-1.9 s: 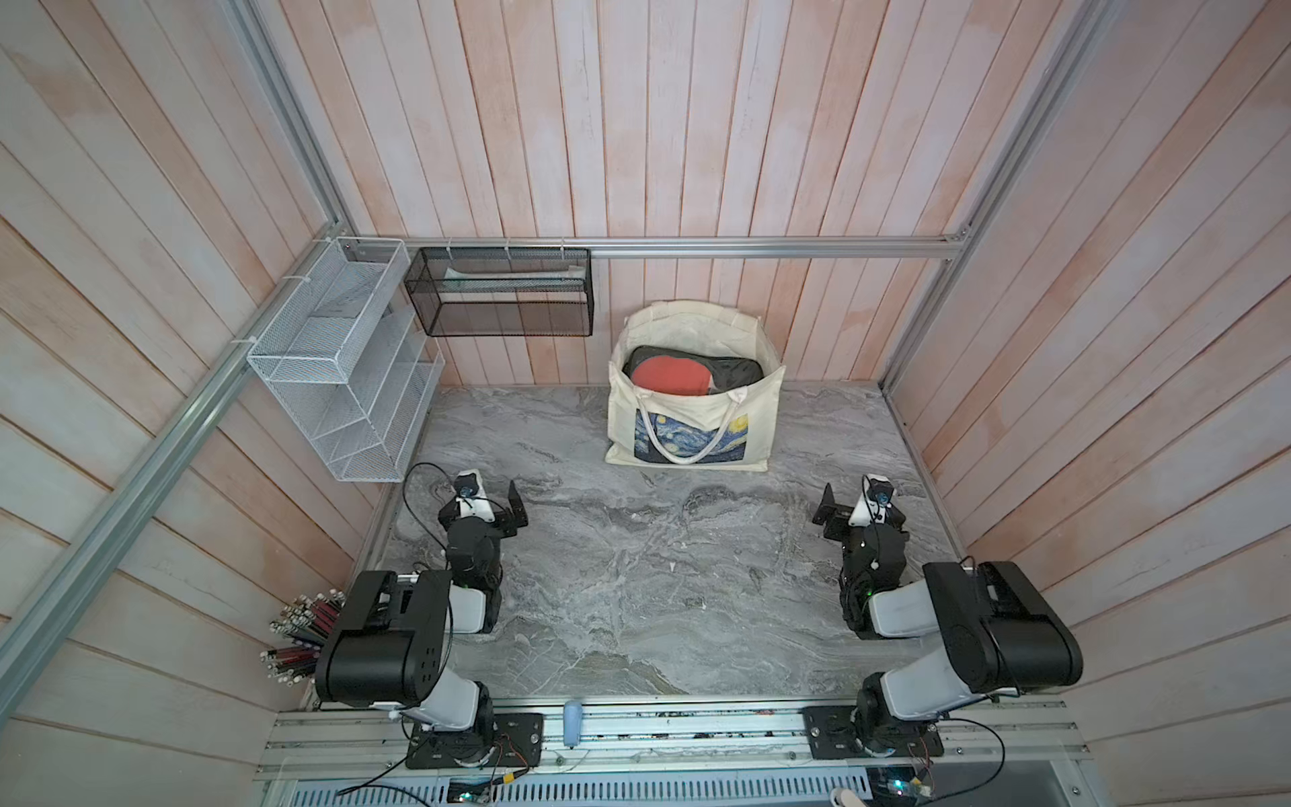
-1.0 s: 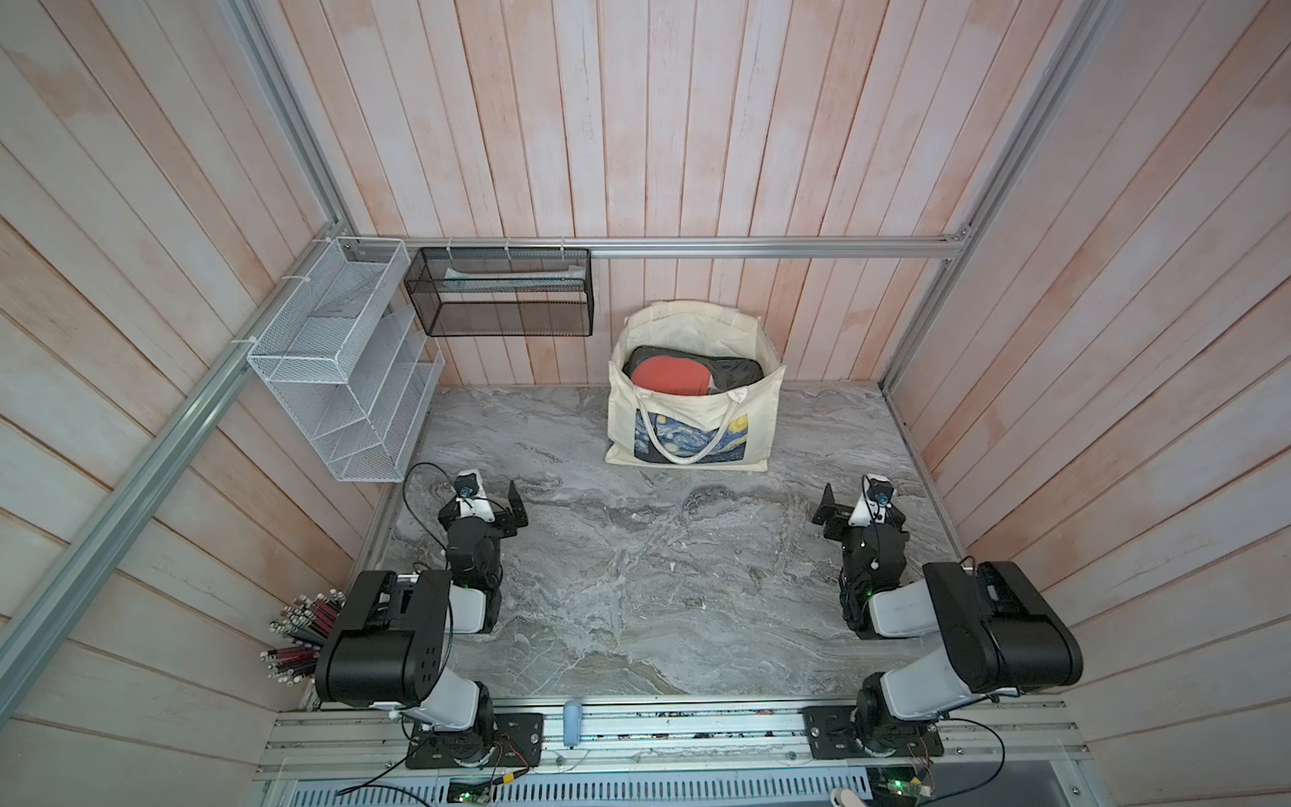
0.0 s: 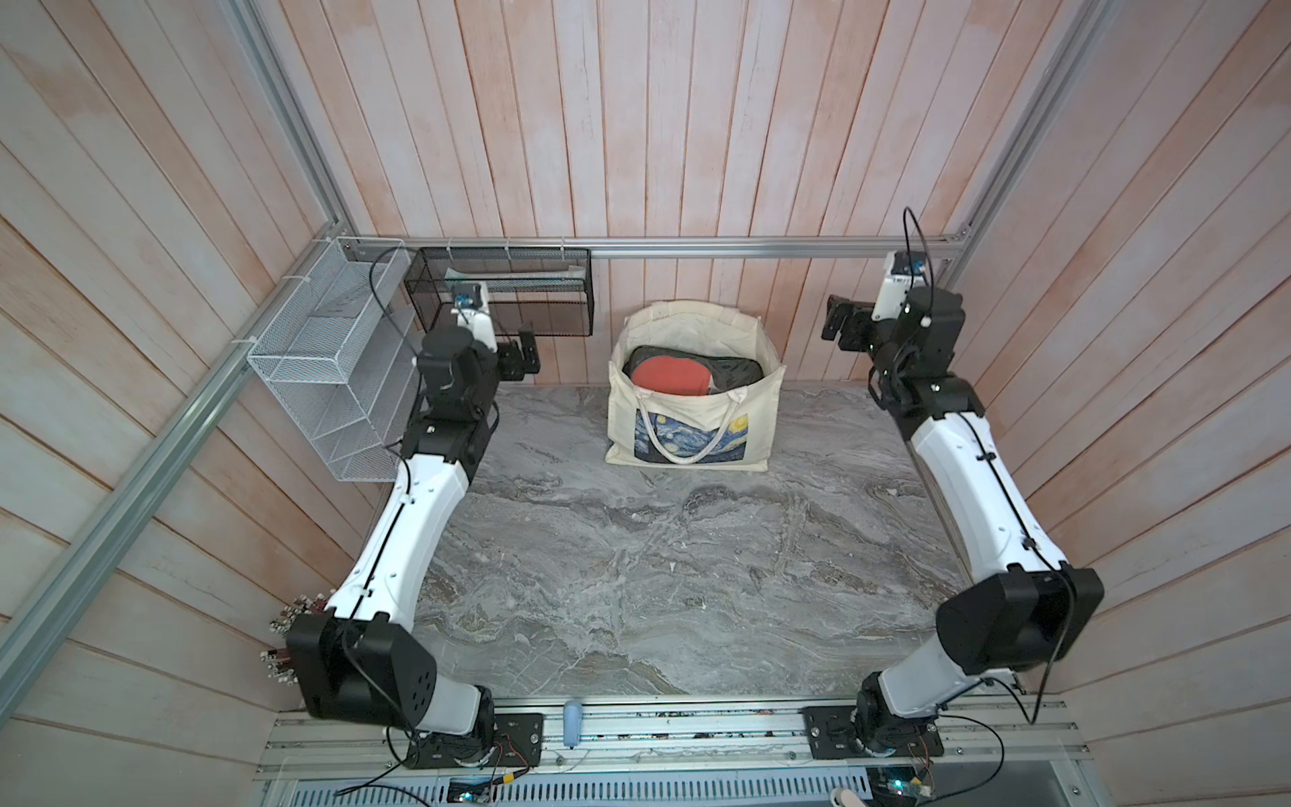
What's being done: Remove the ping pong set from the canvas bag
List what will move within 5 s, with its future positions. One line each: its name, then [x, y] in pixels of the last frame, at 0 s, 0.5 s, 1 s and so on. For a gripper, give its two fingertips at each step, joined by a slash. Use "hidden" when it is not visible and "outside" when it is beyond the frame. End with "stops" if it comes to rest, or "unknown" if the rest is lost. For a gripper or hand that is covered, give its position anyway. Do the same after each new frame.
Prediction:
cream canvas tote bag: [694, 387] [694, 387] [694, 387] [693, 387] [690, 392] [680, 420] [667, 483] [662, 509] stops
clear black case with red paddles: [692, 385] [692, 385] [692, 385] [692, 384] [690, 388] [680, 416] [665, 479] [659, 507] stops
robot's left gripper: [473, 322]/[532, 322] [582, 313]/[632, 321] [594, 355]/[637, 359] [619, 361]/[620, 361] [619, 353]/[621, 353] [604, 371]/[606, 371] [572, 443]/[575, 443] [567, 492]/[572, 492] [555, 422]/[597, 427] [573, 413]/[606, 422] [594, 411]/[622, 419]
robot's right gripper: [830, 298]/[887, 302] [766, 328]/[814, 330] [752, 357]/[793, 357] [771, 355]/[774, 355] [769, 349]/[771, 348] [763, 373]/[765, 373] [758, 436]/[760, 436] [749, 468]/[754, 467] [727, 420]/[784, 404] [701, 417]/[748, 391] [698, 427]/[742, 400]

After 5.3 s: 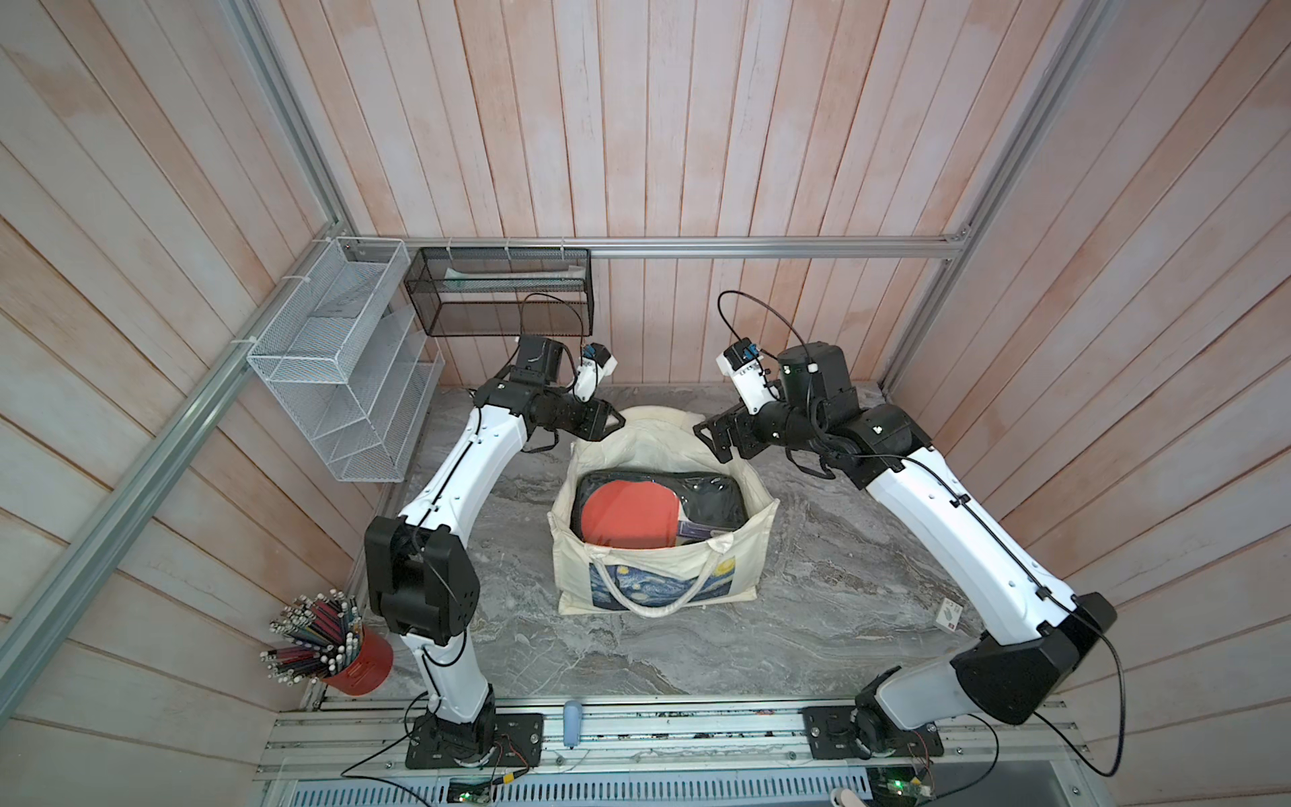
cream canvas tote bag: [662, 512] [665, 532] [668, 551] [666, 551] [662, 555] [658, 557] [658, 551] stops
clear black case with red paddles: [658, 516] [663, 541] [668, 565] [666, 564] [664, 569] [662, 569] [674, 530] [728, 436] [817, 335] [854, 393] [866, 422]
robot's left gripper: [608, 417]/[624, 423] [616, 431]/[618, 432] stops
robot's right gripper: [696, 430]/[740, 403] [695, 437]/[736, 406] [659, 519]/[684, 480] [643, 523]/[662, 487] [625, 530]/[633, 512] [630, 522]/[631, 520] [645, 464]/[646, 463] [700, 375]/[701, 373] [849, 271]/[852, 270] [884, 357]/[886, 357] [895, 378]/[897, 379]

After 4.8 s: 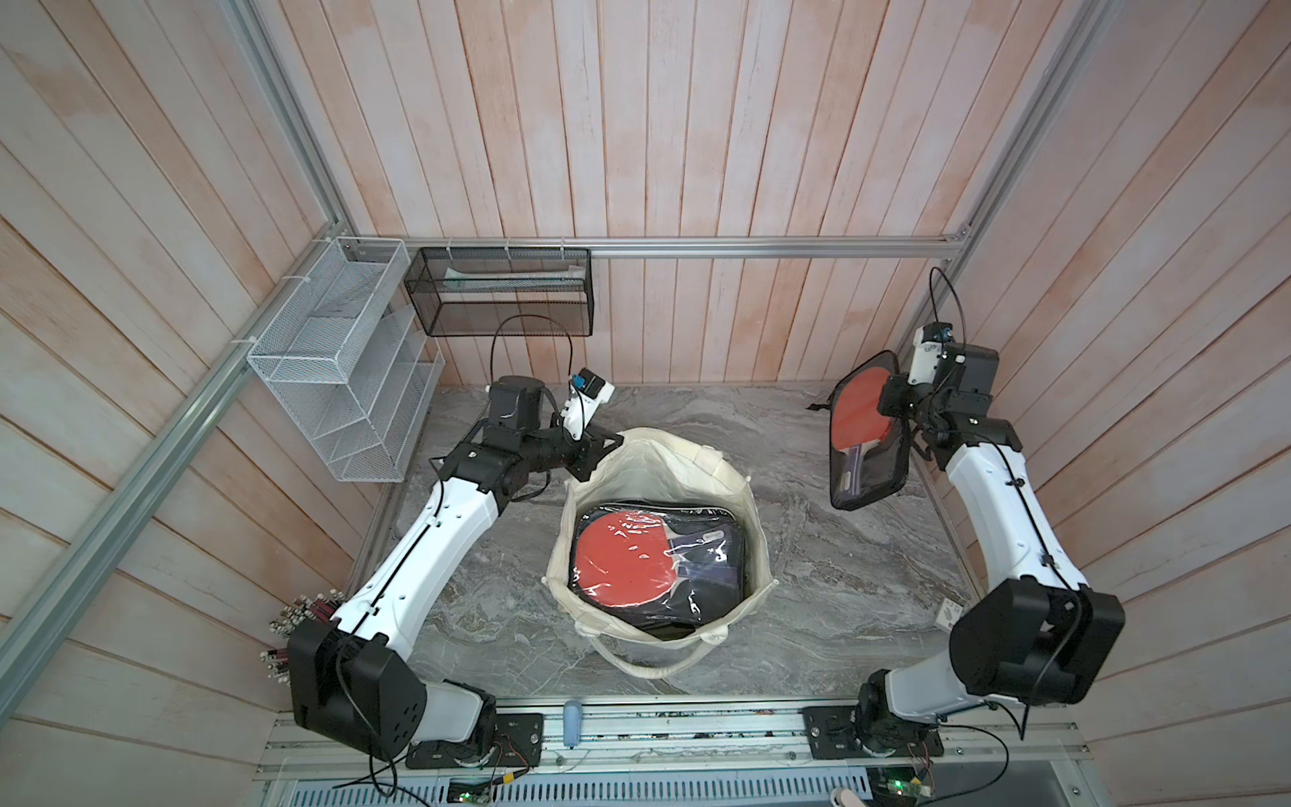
clear black case with red paddles: [867, 430] [863, 412] [869, 406] [853, 417] [841, 429] stops
robot's right gripper: [894, 382]/[896, 382] [886, 368]/[888, 368] [891, 365]/[892, 366] [877, 382]/[878, 383] [870, 397]/[879, 400] [851, 381]/[893, 386] [776, 367]/[820, 349] [646, 507]/[667, 459] [626, 536]/[647, 496] [634, 531]/[649, 505] [638, 527]/[643, 519]

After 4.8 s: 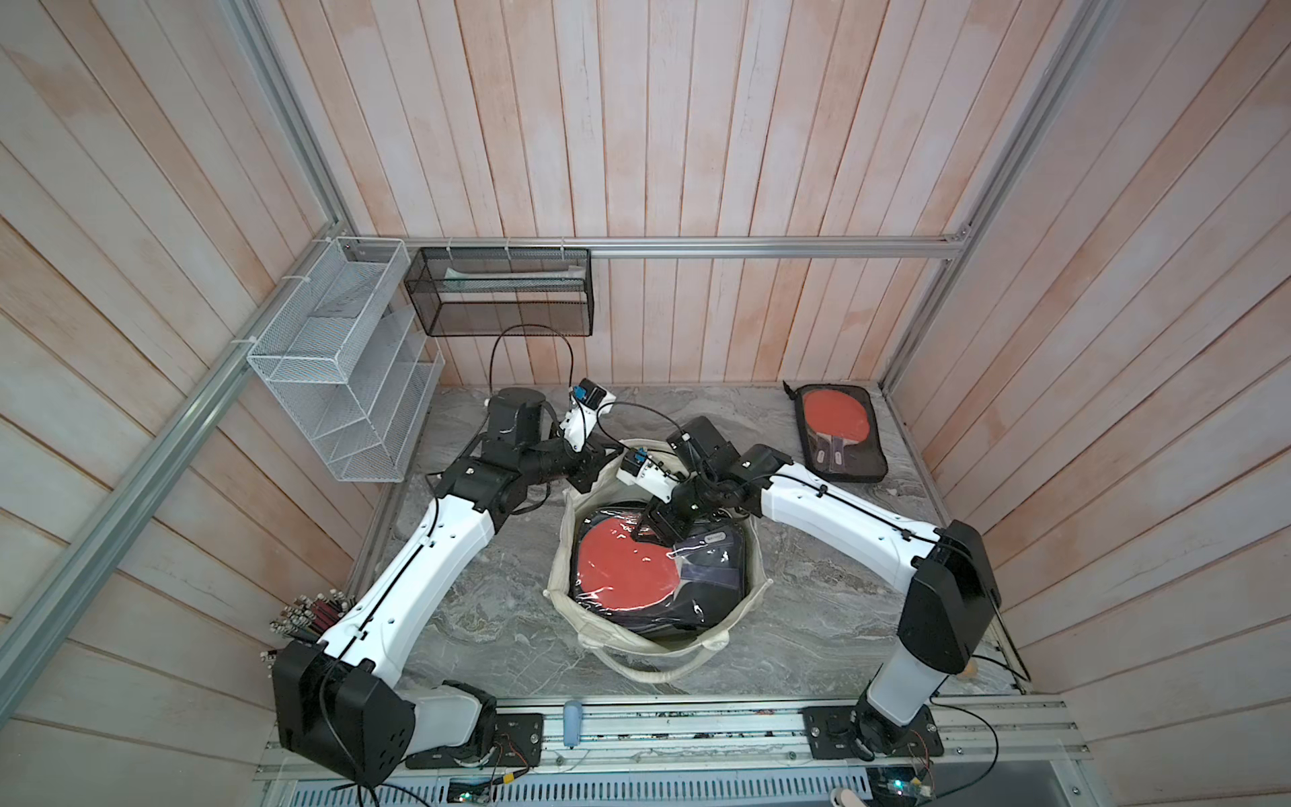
clear black case with red paddles: [658, 569] [658, 569] [666, 544] [684, 499] [701, 429] [795, 413] [872, 424] [855, 511] [847, 530] stops
robot's right gripper: [635, 537]/[648, 515] [640, 521]/[640, 520] [647, 501]/[648, 500] [670, 453]/[671, 452] [701, 373]/[703, 372] [818, 295]/[821, 295] [901, 391]/[903, 391] [869, 465]/[870, 465] [858, 487]/[859, 487] [879, 499]/[881, 500] [885, 510]/[887, 510]

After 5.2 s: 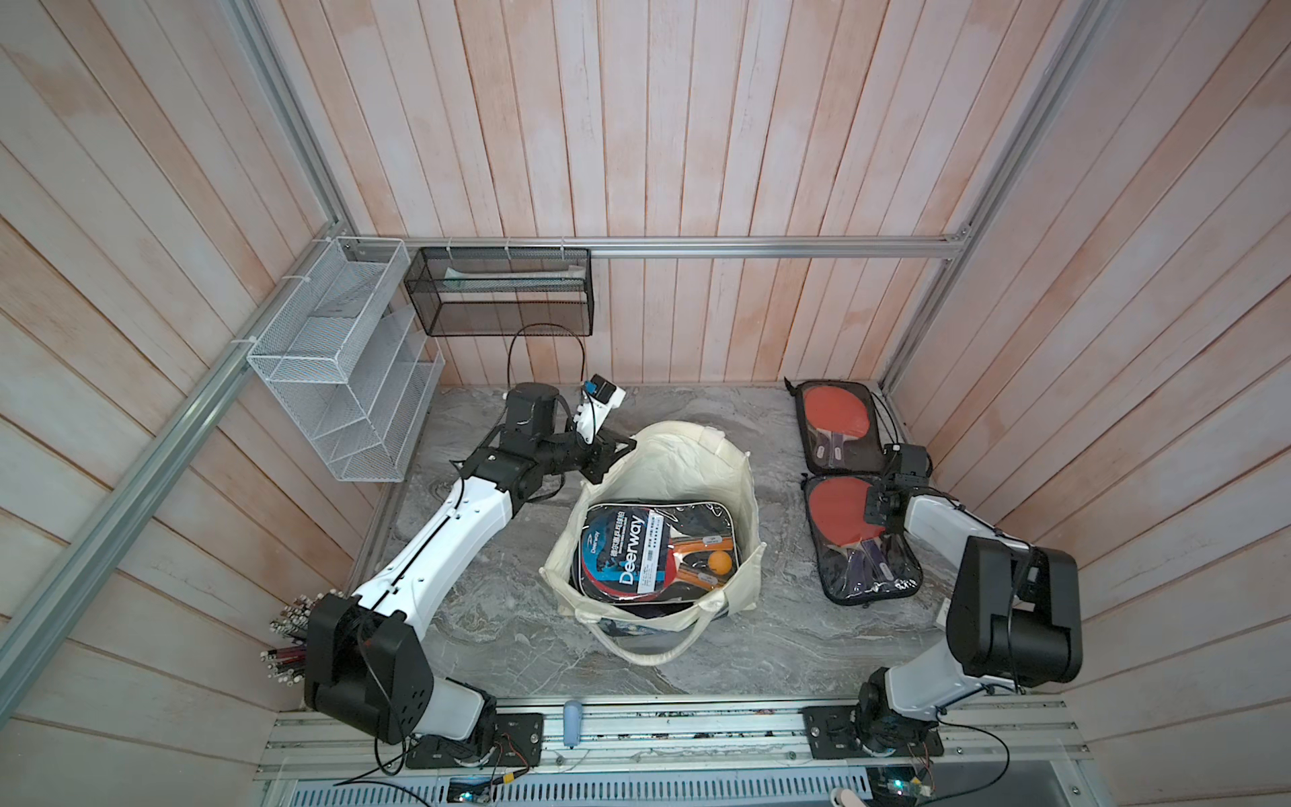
cream canvas tote bag: [656, 535] [656, 535] [658, 535] [662, 547] [664, 549] [664, 549] [664, 549] [664, 545] [648, 512] [639, 492] [637, 488]
Deerway ping pong set with orange balls: [656, 553] [656, 553] [656, 553] [660, 559] [660, 559] [660, 559] [658, 563] [665, 537] [669, 439] [730, 359] [775, 351]
purple paddle case: hidden hidden hidden [654, 577] [654, 579] [654, 579] [654, 579] [652, 577] [637, 533] [630, 511] [630, 509]
robot's left gripper: [633, 443]/[635, 445] [632, 441]/[633, 443] [630, 441]/[632, 442] [626, 439]/[627, 441] [625, 438]/[627, 440] [625, 438]/[626, 440] [622, 438]/[624, 440] [617, 435]/[619, 436] [584, 409]/[586, 410] [573, 392]/[575, 393] [577, 387]/[579, 389]
robot's right gripper: [898, 512]/[899, 512] [901, 519]/[909, 520] [888, 449]/[948, 459] [718, 415]/[763, 381] [642, 509]/[656, 486] [635, 535]/[652, 507] [636, 522]/[636, 521] [652, 497]/[653, 496] [669, 399]/[670, 398] [752, 295]/[754, 294] [819, 308]/[821, 308]

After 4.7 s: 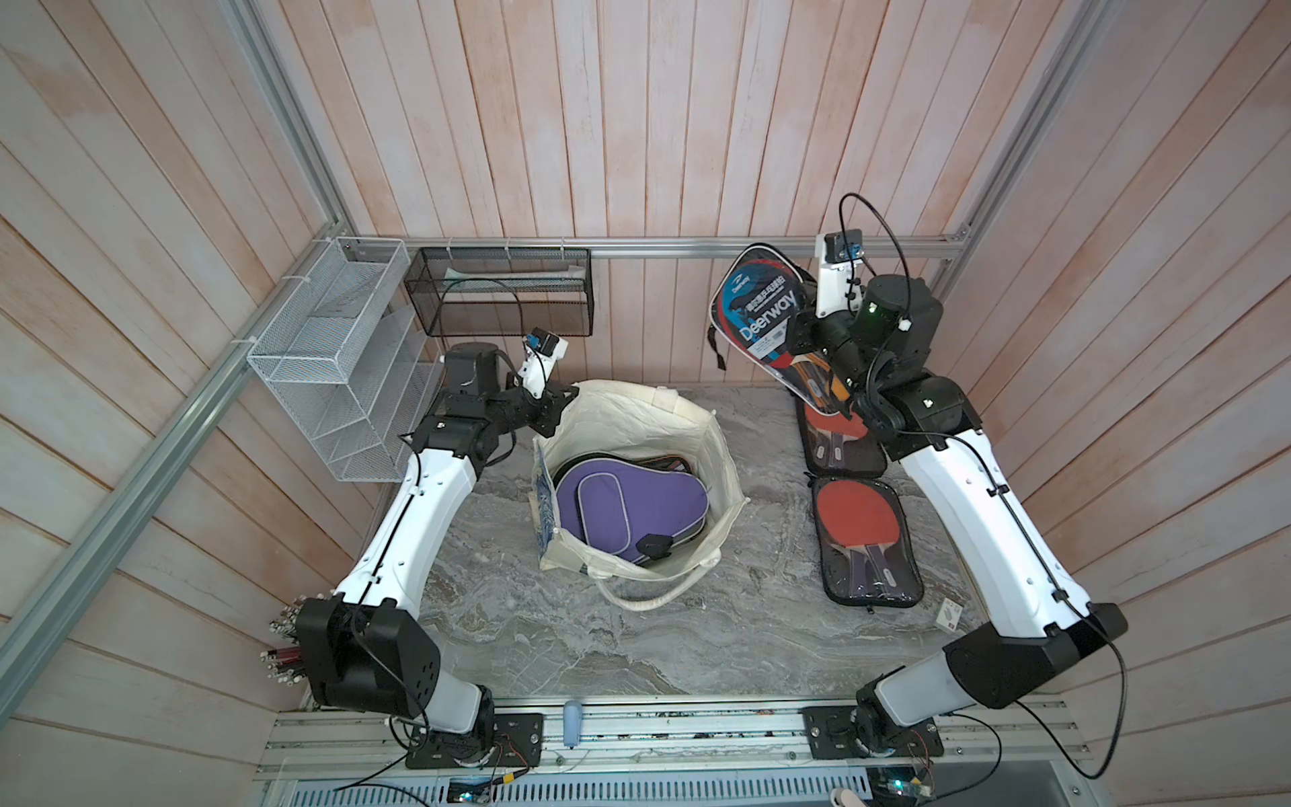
Deerway ping pong set with orange balls: [777, 329] [773, 371] [757, 394] [748, 400] [756, 411] [739, 422] [749, 420] stops
robot's right gripper: [799, 286]/[800, 286] [798, 338]/[800, 338] [763, 359]/[764, 359] [760, 360]/[761, 361] [776, 379]/[777, 379] [769, 401]/[770, 401] [783, 402]/[783, 402] [779, 392]/[802, 403] [760, 340]/[801, 339] [658, 444]/[681, 397] [600, 492]/[617, 461]

